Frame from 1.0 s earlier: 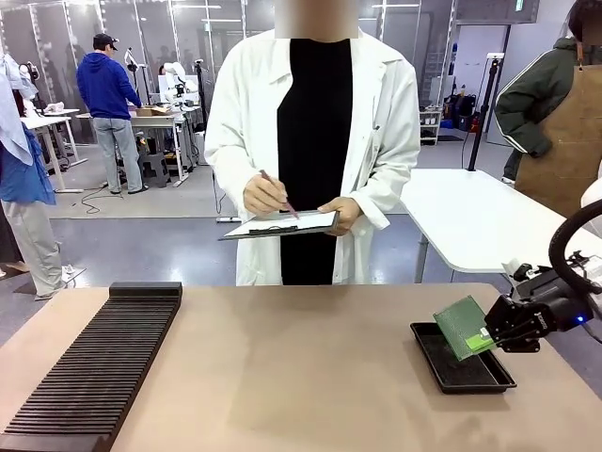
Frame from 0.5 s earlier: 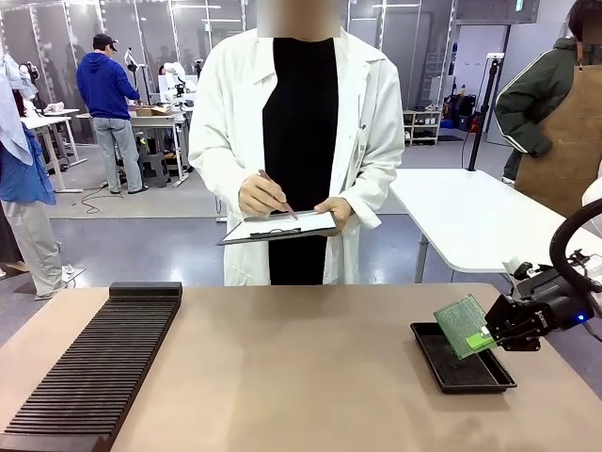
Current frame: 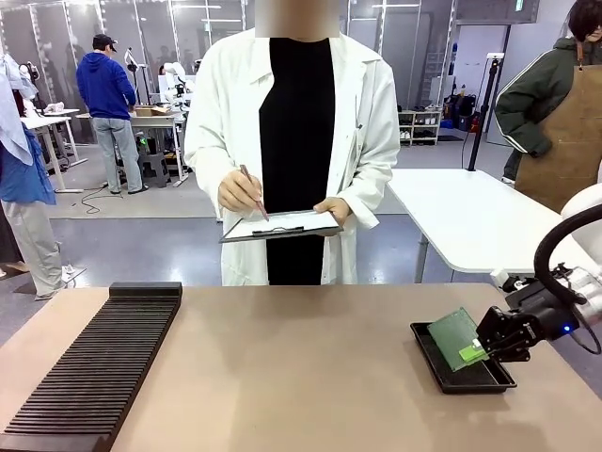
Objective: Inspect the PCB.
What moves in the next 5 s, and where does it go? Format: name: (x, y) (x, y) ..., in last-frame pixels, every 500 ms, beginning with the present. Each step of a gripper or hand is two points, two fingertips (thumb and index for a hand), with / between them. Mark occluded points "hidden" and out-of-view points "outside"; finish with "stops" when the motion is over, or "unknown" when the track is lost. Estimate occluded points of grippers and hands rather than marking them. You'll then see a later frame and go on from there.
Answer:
green circuit board: (457, 339) (456, 345) (454, 351) (454, 354) (460, 353) (462, 353) (463, 356) (461, 359) stops
human hand on the left: (260, 193)/(260, 201) (272, 193)/(273, 201) (285, 192)/(286, 201) (301, 192)/(302, 201) (312, 193)/(313, 202) (317, 194)/(318, 203) (299, 192)/(302, 201) (265, 184)/(266, 192) (255, 184)/(254, 191) (261, 188)/(257, 194) (281, 193)/(261, 199)
human hand on the right: (314, 208)/(321, 230) (321, 209)/(325, 229) (327, 210)/(330, 229) (336, 210)/(339, 228) (352, 211)/(354, 227) (362, 211)/(364, 226) (351, 207)/(354, 223) (327, 207)/(329, 223) (317, 206)/(319, 223) (317, 205)/(319, 223) (329, 193)/(309, 208)
robot's right gripper: (462, 360)/(462, 359) (460, 366)/(460, 365) (458, 372)/(454, 368) (466, 374)/(448, 358) (472, 366)/(446, 348) (478, 345)/(443, 329) (487, 337)/(450, 323) (495, 338)/(458, 323) stops

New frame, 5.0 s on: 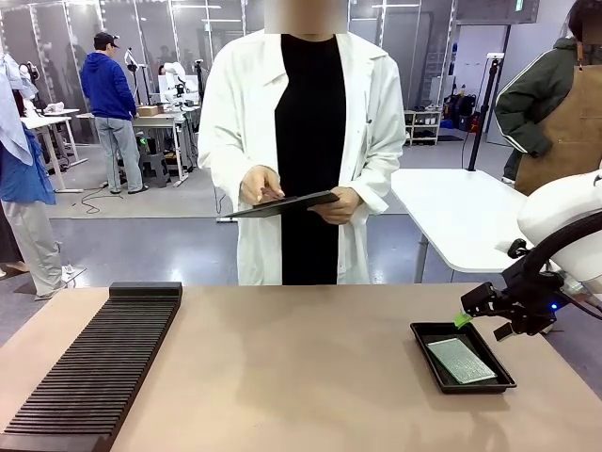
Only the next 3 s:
human hand on the left: (281, 193)/(261, 199) (305, 202)/(292, 205) (268, 191)/(257, 202) (253, 198)/(252, 213) (246, 201)/(252, 218) (247, 200)/(255, 217) (249, 200)/(257, 217)
human hand on the right: (329, 193)/(309, 208) (339, 200)/(329, 212) (339, 199)/(331, 212) (322, 202)/(314, 218) (319, 203)/(304, 220) (324, 202)/(303, 218) (327, 202)/(305, 218)
robot's right gripper: (493, 338)/(456, 323) (518, 329)/(484, 306) (600, 300)/(585, 250) outside outside stops

